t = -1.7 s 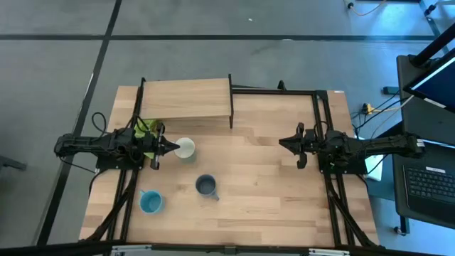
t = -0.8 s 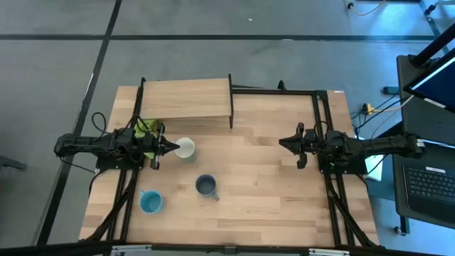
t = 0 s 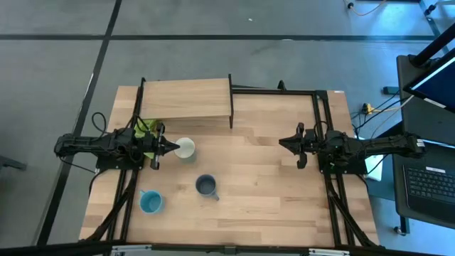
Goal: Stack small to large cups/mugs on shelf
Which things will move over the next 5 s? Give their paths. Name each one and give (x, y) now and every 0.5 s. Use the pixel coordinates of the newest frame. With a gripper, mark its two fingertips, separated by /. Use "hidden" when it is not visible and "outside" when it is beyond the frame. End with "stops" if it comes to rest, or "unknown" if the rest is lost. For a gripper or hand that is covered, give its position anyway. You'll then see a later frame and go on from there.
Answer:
robot's left gripper: (180, 147)/(180, 147) (180, 147)/(180, 147) (180, 147)/(180, 147) (180, 147)/(180, 147) (180, 147)/(180, 147) (180, 147)/(180, 147) (180, 147)/(180, 147) (178, 143)/(178, 143) (160, 134)/(160, 134) (159, 134)/(159, 134) (154, 104)/(154, 104)
robot's right gripper: (279, 143)/(279, 141) (279, 143)/(279, 141) (279, 142)/(279, 140) (279, 142)/(279, 140) (279, 142)/(279, 140) (279, 141)/(279, 139) (280, 138)/(280, 137) (285, 131)/(285, 130) (286, 130)/(285, 129) (283, 131)/(282, 131) (291, 112)/(291, 111)

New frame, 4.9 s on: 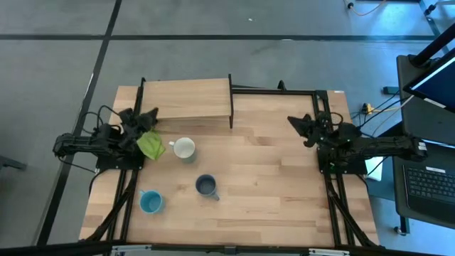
robot's left gripper: (157, 107)/(157, 107) (154, 107)/(154, 107) (171, 127)/(171, 127) (175, 144)/(175, 144) (180, 154)/(180, 154) (179, 158)/(179, 162) stops
robot's right gripper: (288, 118)/(288, 117) (293, 112)/(293, 111) (284, 112)/(284, 111) (286, 103)/(287, 102) (279, 108)/(280, 107) (275, 110)/(278, 106) stops

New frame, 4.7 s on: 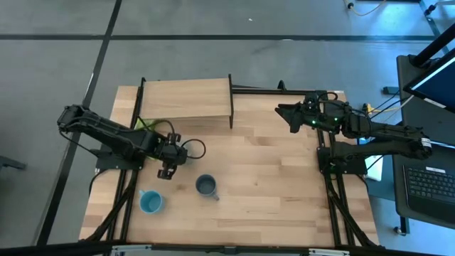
green mug with white interior: (183, 151) (182, 151) (178, 147) (159, 120) (156, 103) (154, 92) stops
robot's left gripper: (180, 157)/(179, 162) (182, 158)/(182, 159) (179, 151)/(179, 152) (171, 117)/(172, 118) (167, 94)/(168, 95) (162, 94)/(163, 94) (161, 89)/(162, 89) (162, 90)/(164, 91) (161, 90)/(165, 92) (160, 85)/(165, 87) (147, 74)/(150, 75)

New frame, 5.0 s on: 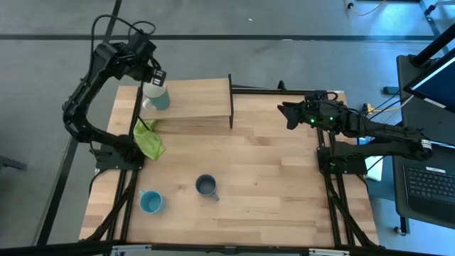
light blue mug: (151, 202) (151, 202) (151, 202) (151, 202) (151, 202) (151, 202) (151, 202) (151, 202) (151, 202) (162, 194) (175, 180)
robot's left gripper: (147, 74)/(150, 75) (158, 82)/(158, 82) (185, 118)/(185, 120) (178, 158)/(178, 160) (167, 188)/(166, 190) (151, 190)/(150, 194) (151, 186)/(149, 193) (152, 187)/(151, 195) (153, 189)/(152, 194) (160, 188)/(161, 189) (171, 173)/(172, 173)
robot's right gripper: (278, 106)/(282, 103) (277, 107)/(282, 104) (263, 118)/(265, 114) (257, 131)/(259, 127) (239, 145)/(241, 140) (229, 146)/(233, 140) (229, 143)/(233, 138) stops

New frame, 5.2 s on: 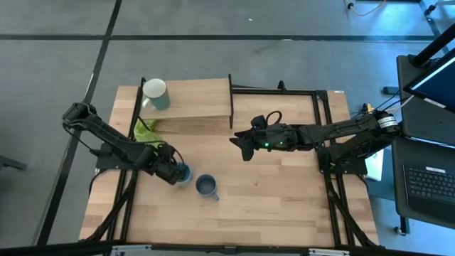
robot's left gripper: (174, 170)/(175, 170) (170, 170)/(173, 170) (169, 174)/(170, 178) (171, 166)/(172, 170) (179, 162)/(179, 167) (181, 163)/(180, 168) (182, 164)/(182, 169) stops

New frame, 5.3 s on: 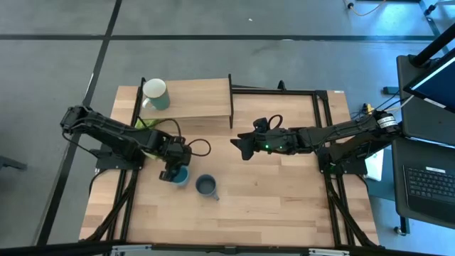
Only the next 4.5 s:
robot's left gripper: (182, 163)/(181, 166) (180, 163)/(180, 164) (174, 162)/(175, 163) (177, 159)/(180, 161) (169, 161)/(170, 166) (177, 171)/(175, 176) (180, 175)/(178, 180) (181, 177)/(180, 182) (180, 177)/(179, 183) (181, 176)/(181, 179)

